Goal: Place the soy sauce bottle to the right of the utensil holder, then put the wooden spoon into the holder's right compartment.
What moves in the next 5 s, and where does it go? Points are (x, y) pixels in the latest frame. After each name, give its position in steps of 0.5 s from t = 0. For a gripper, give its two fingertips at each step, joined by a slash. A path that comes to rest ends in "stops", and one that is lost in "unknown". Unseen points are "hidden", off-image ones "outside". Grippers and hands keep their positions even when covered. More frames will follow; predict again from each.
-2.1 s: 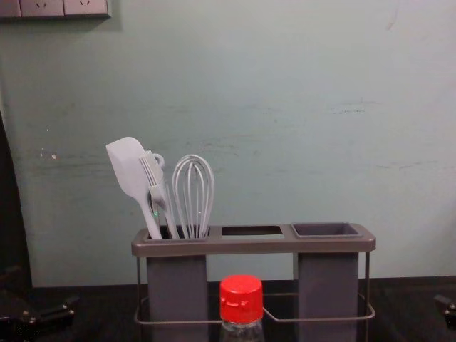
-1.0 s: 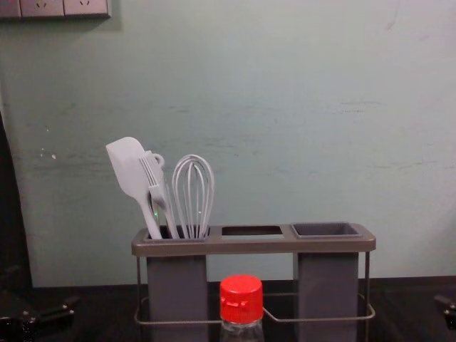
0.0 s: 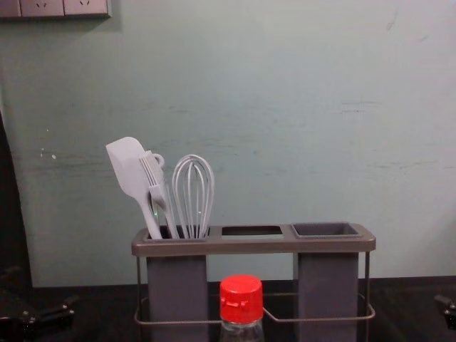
robot's right gripper: (441, 304)/outside (444, 292)/outside outside (452, 313)/outside outside/(351, 300) outside/(292, 292) (235, 341)/(261, 288) (207, 323)/(237, 272) (205, 322)/(236, 274) (205, 321)/(236, 272) (208, 311)/(228, 279)

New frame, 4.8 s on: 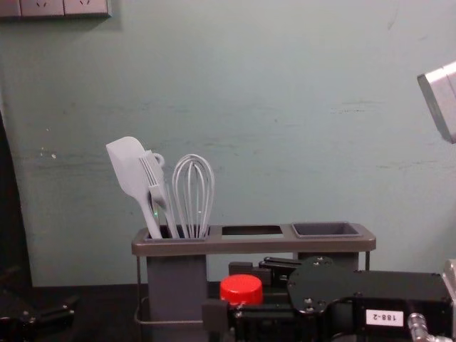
soy sauce bottle with red cap: (242, 314) (246, 309) (305, 301) (428, 292) hidden (440, 285) (427, 281) (421, 278) (415, 281) (415, 283) (416, 285)
robot's right gripper: (206, 316)/(232, 276) (214, 304)/(226, 285) (233, 280)/(245, 257) (424, 262)/(432, 243) outside (419, 228)/(432, 218) (405, 220)/(417, 211) (399, 215)/(412, 207) (391, 223)/(404, 214) (390, 230)/(403, 221) (387, 230)/(405, 217)

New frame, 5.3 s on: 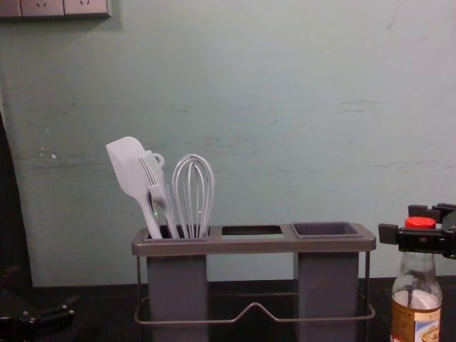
robot's right gripper: (383, 233)/(409, 214) (385, 229)/(418, 205) (393, 185)/(427, 157) (364, 189)/(392, 148) (320, 291)/(346, 230) outside outside outside outside outside outside

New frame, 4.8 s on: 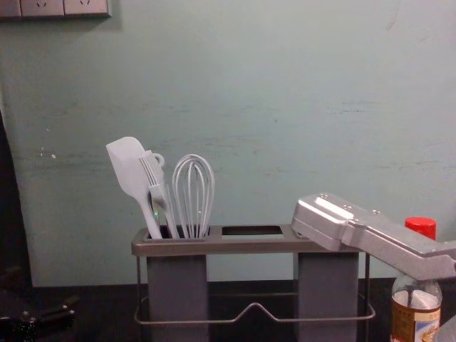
wooden spoon: hidden hidden hidden hidden hidden (321, 327) (341, 267) (340, 189) (311, 113) (294, 112) (295, 125)
robot's right gripper: outside outside outside outside outside outside/(346, 335) (298, 265)/(343, 224) (283, 136)/(331, 106) (265, 70)/(310, 47) (253, 77)/(293, 56) (257, 93)/(295, 73)

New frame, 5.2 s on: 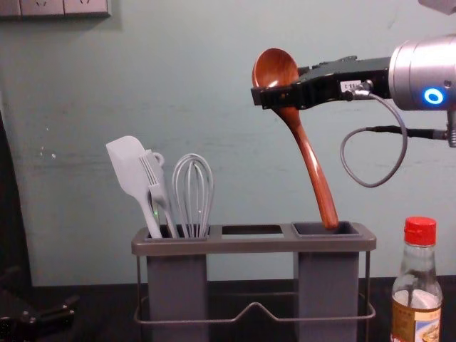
wooden spoon: (296, 130) (303, 143) (314, 145) (327, 157) (331, 188) (326, 202) (321, 211) (319, 221) (310, 229) (306, 232) (306, 232)
robot's right gripper: (258, 96)/(296, 77) (264, 112)/(301, 91) (283, 105)/(321, 83) (306, 114)/(344, 89) (311, 147)/(349, 125) (307, 163)/(345, 143) (301, 174)/(338, 154) (298, 187)/(335, 166) (297, 187)/(339, 163) (297, 187)/(341, 162) (341, 192)/(394, 162)

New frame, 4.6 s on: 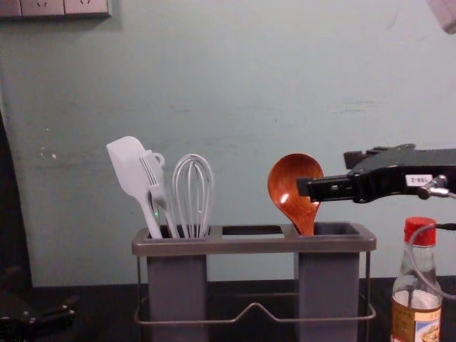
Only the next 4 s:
robot's right gripper: (302, 187)/(347, 161) (357, 198)/(412, 168) (417, 273)/outside (431, 318)/outside (416, 326)/outside stops

